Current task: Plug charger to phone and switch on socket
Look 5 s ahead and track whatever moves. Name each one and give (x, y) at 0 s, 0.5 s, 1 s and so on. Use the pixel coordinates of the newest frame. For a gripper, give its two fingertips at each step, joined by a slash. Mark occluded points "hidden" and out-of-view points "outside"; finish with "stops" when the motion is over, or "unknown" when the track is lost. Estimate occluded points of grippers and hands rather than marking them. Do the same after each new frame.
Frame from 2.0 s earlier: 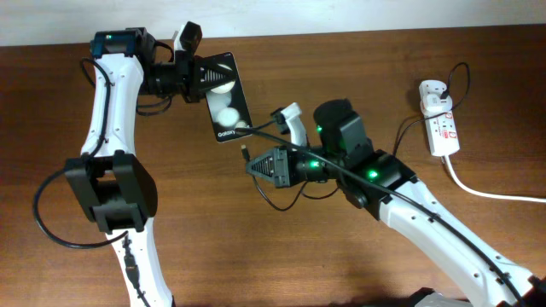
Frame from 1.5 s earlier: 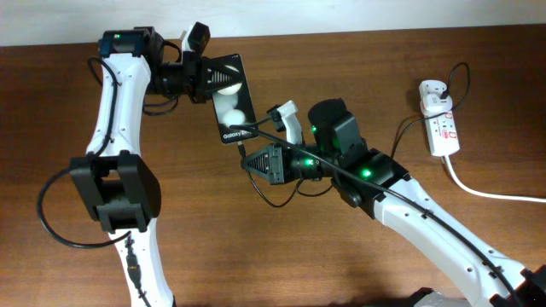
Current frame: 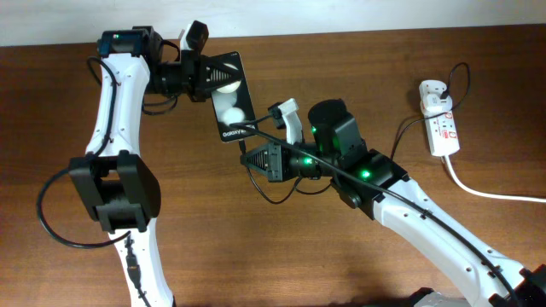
black Galaxy phone: (230, 96) (235, 98) (229, 114) (233, 131) (234, 139) (235, 148) (237, 157) (238, 167) (235, 174) stops
robot's left gripper: (242, 75)/(241, 74) (244, 76)/(244, 75) (242, 95)/(242, 94) (245, 115)/(246, 115) (245, 130)/(246, 130) (246, 134)/(247, 133) (251, 147)/(252, 146) (244, 152)/(245, 152) (240, 163)/(247, 159) (233, 165)/(243, 160) (226, 166)/(239, 160)
robot's right gripper: (244, 159)/(244, 159) (246, 161)/(254, 160) (248, 167)/(266, 165) (260, 173)/(281, 172) (261, 174)/(282, 173) (291, 108)/(311, 112) (292, 114)/(313, 118) stops

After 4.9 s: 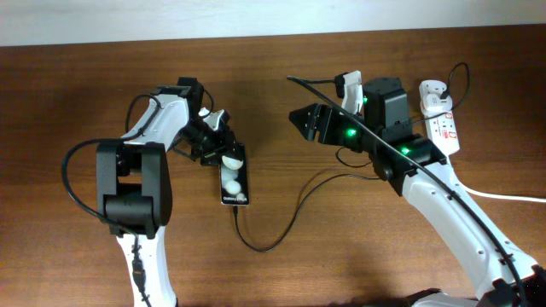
robot's left gripper: (228, 165)/(241, 159) (211, 163)/(226, 157) (182, 120)/(203, 114) (184, 137)/(209, 135) (179, 137)/(222, 136) (154, 142)/(200, 129) stops
robot's right gripper: (292, 116)/(314, 119) (293, 118)/(314, 121) (293, 118)/(314, 121) (293, 118)/(314, 121) (293, 118)/(314, 121) (293, 118)/(314, 121) (300, 120)/(309, 122) (302, 121)/(308, 122) (306, 124)/(309, 124) (377, 134)/(378, 134) (452, 110)/(453, 110)

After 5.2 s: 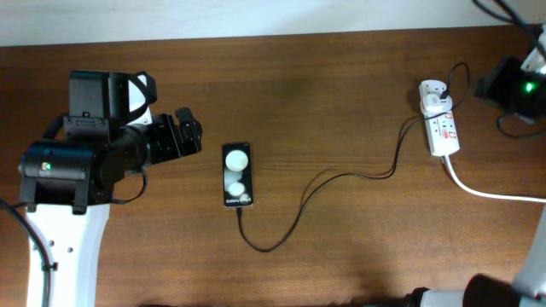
robot's right gripper: (476, 81)/(476, 81) (483, 79)/(483, 79) (476, 96)/(476, 96) (469, 108)/(469, 108) (453, 111)/(453, 111) (451, 113)/(451, 113) (450, 113)/(450, 113) (448, 113)/(448, 113) (419, 122)/(420, 123) (465, 108)/(465, 108) (474, 74)/(474, 74)

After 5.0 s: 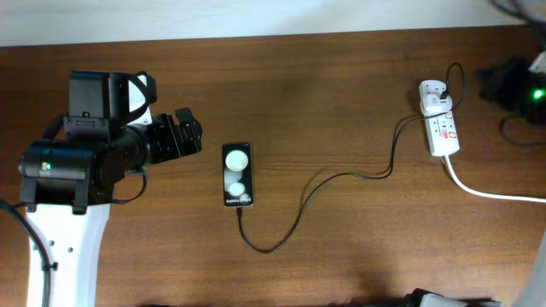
robot's left gripper: (152, 144)/(198, 130) (152, 144)/(198, 130) (152, 144)/(198, 130) (152, 144)/(198, 130) (152, 144)/(198, 130) (152, 144)/(198, 130) (152, 144)/(198, 130) (152, 144)/(198, 130) (152, 144)/(198, 130) (152, 144)/(198, 130) (134, 154)/(184, 139)
robot's right gripper: (474, 74)/(474, 74) (432, 146)/(432, 146) (399, 199)/(450, 191) (400, 186)/(452, 179) (396, 167)/(450, 157) (386, 178)/(434, 172) (380, 185)/(426, 180) stops

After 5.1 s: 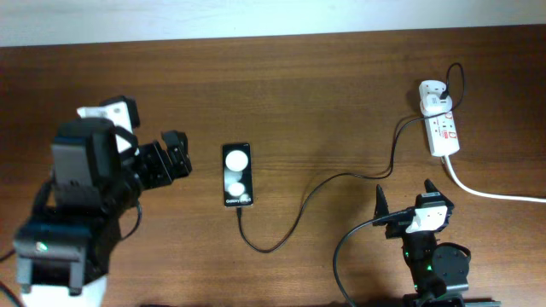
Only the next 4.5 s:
robot's left gripper: (134, 151)/(183, 138) (145, 163)/(191, 162) (135, 183)/(184, 186) (136, 194)/(183, 196) stops

